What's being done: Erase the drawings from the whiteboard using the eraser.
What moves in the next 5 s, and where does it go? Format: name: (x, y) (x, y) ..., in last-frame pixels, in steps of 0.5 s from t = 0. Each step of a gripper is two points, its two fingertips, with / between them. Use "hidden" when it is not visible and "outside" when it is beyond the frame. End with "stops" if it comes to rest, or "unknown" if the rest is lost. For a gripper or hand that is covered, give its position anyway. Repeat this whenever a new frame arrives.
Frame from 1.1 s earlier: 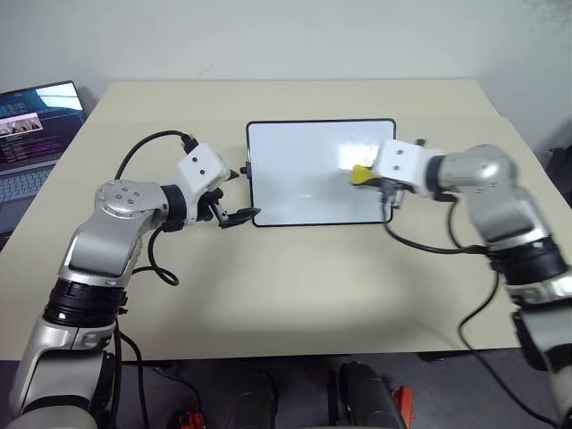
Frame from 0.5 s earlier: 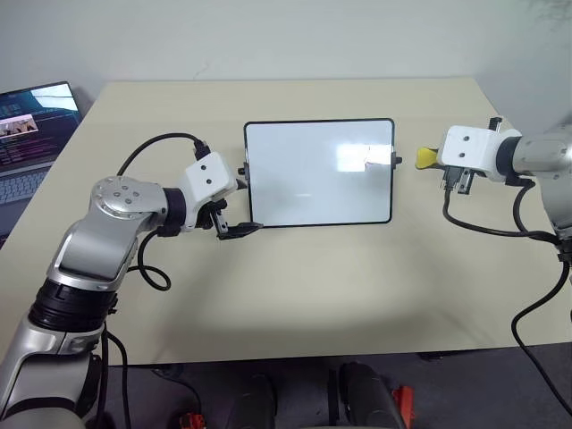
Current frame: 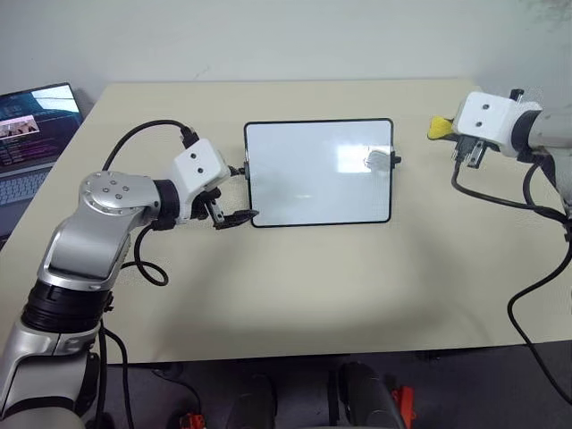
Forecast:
yellow and black eraser: (442, 130) (436, 115) (425, 114) (401, 129) (371, 135) (362, 149) (358, 164) (366, 164) (362, 161) (358, 157) (375, 155)
left gripper: (259, 212)/(240, 173) (270, 184)/(244, 144) (275, 186)/(250, 148) (279, 193)/(256, 156) (285, 199)/(263, 162) (286, 200)/(265, 162) (285, 200)/(265, 161) (284, 200)/(264, 162) (280, 203)/(261, 166) (277, 206)/(257, 169) (283, 210)/(263, 173)
right gripper: (430, 138)/(438, 121) (421, 120)/(433, 105) (410, 121)/(422, 105) (387, 136)/(399, 120) (359, 143)/(371, 127) (351, 155)/(363, 141) (348, 170)/(359, 156) (357, 168)/(368, 156) (353, 165)/(364, 153) (350, 162)/(361, 150) (367, 159)/(378, 147)

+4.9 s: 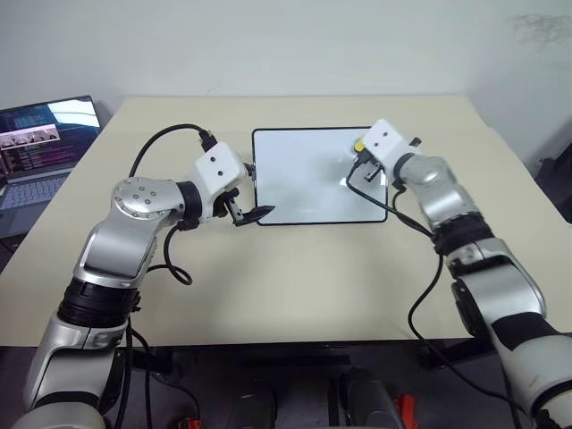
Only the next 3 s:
yellow and black eraser: (363, 146) (424, 190) (474, 226) stops
left gripper: (275, 206)/(255, 170) (315, 224)/(298, 187) (351, 240)/(338, 201) (319, 196)/(296, 161) (262, 154)/(220, 132) (207, 173)/(149, 173) (229, 203)/(176, 205)
right gripper: (354, 151)/(366, 139) (417, 192)/(428, 183) (470, 224)/(480, 218) (452, 197)/(478, 190) (430, 182)/(472, 174) (404, 193)/(455, 189) (397, 206)/(446, 205)

